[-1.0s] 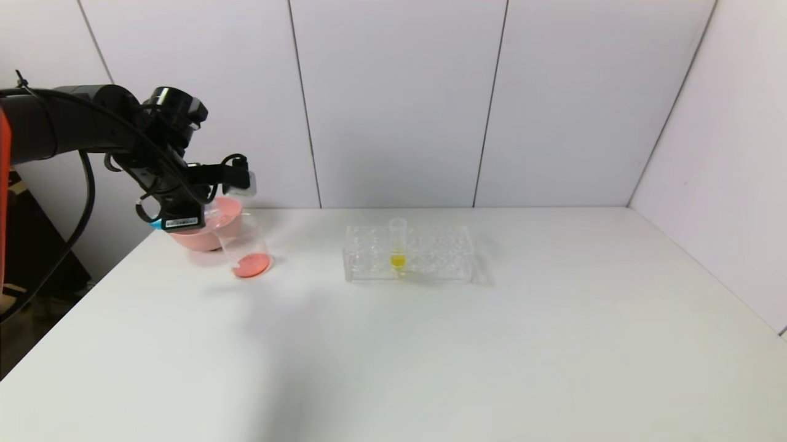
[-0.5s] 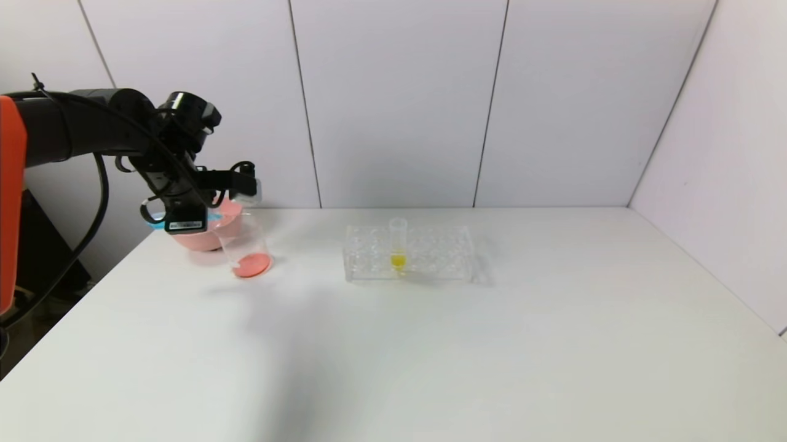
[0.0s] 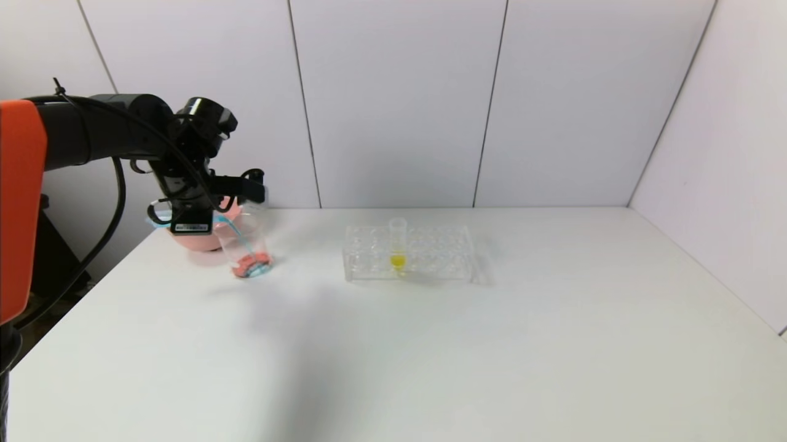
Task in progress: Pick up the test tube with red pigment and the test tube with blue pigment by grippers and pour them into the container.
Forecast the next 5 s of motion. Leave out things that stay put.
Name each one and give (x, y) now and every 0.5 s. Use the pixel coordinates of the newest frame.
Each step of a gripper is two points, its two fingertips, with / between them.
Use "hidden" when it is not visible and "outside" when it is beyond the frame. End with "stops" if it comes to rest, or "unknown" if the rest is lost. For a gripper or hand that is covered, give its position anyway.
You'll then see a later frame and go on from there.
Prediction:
clear test tube for blue pigment: (186, 219) (184, 217) (183, 217) (187, 216) (200, 218) (219, 225) (191, 237) (140, 249) (130, 226) (159, 206) (182, 204)
robot's left gripper: (201, 212)/(200, 224) (196, 213)/(194, 225) (197, 214)/(195, 226) (195, 213)/(194, 225) (215, 214)/(215, 226) (232, 212)/(239, 220) (202, 219)/(215, 223) (135, 234)/(152, 234) (117, 220)/(134, 218) (160, 171)/(174, 170) (183, 177)/(195, 175)

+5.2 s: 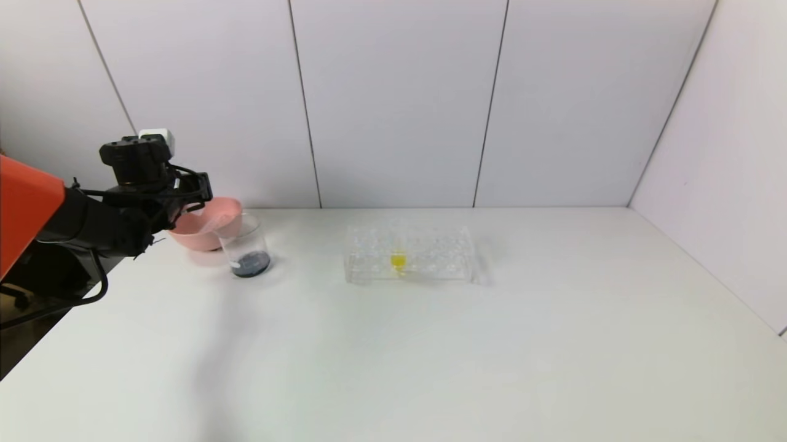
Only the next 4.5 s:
clear test tube for blue pigment: (187, 206) (197, 217) (208, 227) stops
robot's left gripper: (183, 179)/(195, 178) (174, 180)/(203, 177) (162, 173)/(215, 167) (201, 171)/(253, 171) (146, 170)/(211, 171) outside/(80, 178) outside outside outside outside

